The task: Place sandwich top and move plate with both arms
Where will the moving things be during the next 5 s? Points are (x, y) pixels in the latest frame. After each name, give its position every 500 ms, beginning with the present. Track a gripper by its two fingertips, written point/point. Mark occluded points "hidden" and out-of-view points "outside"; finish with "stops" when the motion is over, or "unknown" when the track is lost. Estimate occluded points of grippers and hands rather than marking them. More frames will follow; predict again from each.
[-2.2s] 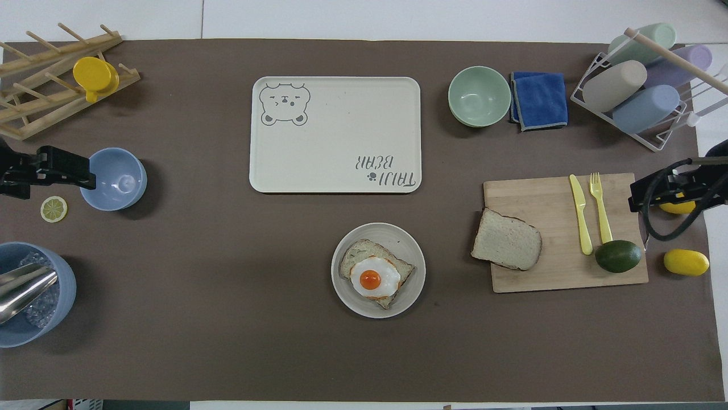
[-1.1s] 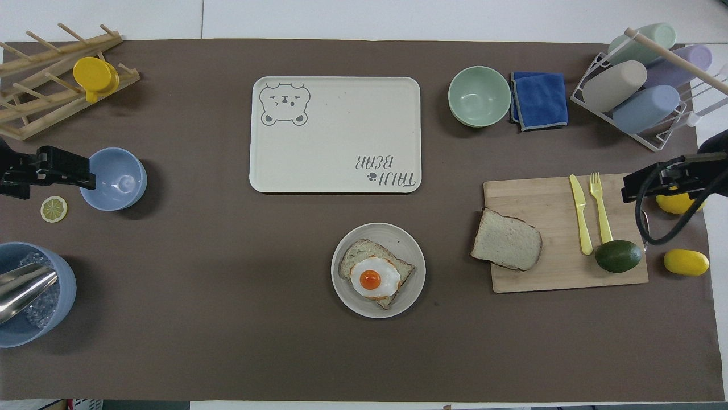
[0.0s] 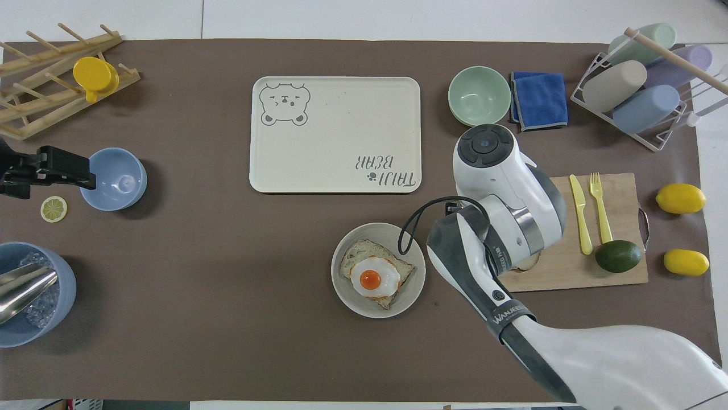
plain bread slice: (506, 240) hidden hidden hidden hidden (386, 262) (379, 259) stops
robot's left gripper: (87, 180)/(25, 190) (87, 180)/(25, 190) (87, 180)/(25, 190) (87, 180)/(25, 190) (87, 180)/(25, 190) (87, 180)/(25, 190) (89, 185)/(28, 195) (91, 186)/(30, 196) (196, 198)/(145, 207) (301, 241)/(260, 247) (327, 259)/(299, 263)
robot's right gripper: (505, 222)/(462, 223) (506, 237)/(470, 238) (496, 240)/(484, 241) (456, 244)/(450, 245) (393, 275)/(388, 277) (380, 262)/(375, 264) (381, 250)/(349, 260) (487, 189)/(435, 189) (569, 178)/(515, 173) (693, 203)/(632, 202) (688, 210)/(628, 209)

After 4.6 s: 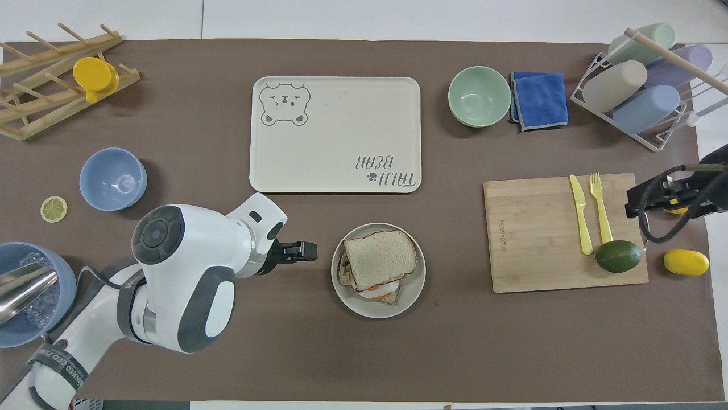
plain bread slice: (379, 259) (379, 259) (379, 259) (377, 256) (376, 252) (349, 194) (323, 137) (317, 118) stops
round white plate: (378, 270) (378, 270) (378, 270) (378, 268) (378, 265) (353, 208) (329, 153) (321, 132) stops
bread slice with fried egg: (375, 273) (375, 273) (375, 273) (376, 271) (375, 268) (349, 212) (325, 156) (318, 136) stops
robot's left gripper: (312, 252)/(275, 257) (331, 258)/(306, 263) (341, 262)/(320, 265) (342, 265)/(330, 267) (338, 266)/(337, 266) (311, 221)/(309, 221) (279, 148)/(278, 149) (279, 136)/(278, 136) (284, 132)/(271, 137) (224, 121)/(186, 136) (143, 146)/(92, 160)
robot's right gripper: (690, 211)/(630, 211) (690, 210)/(630, 209) (692, 210)/(632, 209) (700, 207)/(640, 205) (703, 206)/(643, 206) (721, 208)/(662, 207) stops

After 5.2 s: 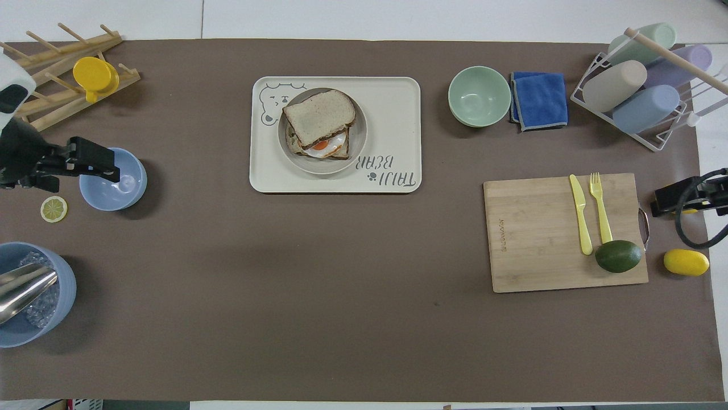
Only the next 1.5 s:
robot's left gripper: (115, 170)/(59, 181) (98, 210)/(38, 217) (80, 182)/(18, 189) (83, 184)/(22, 191)

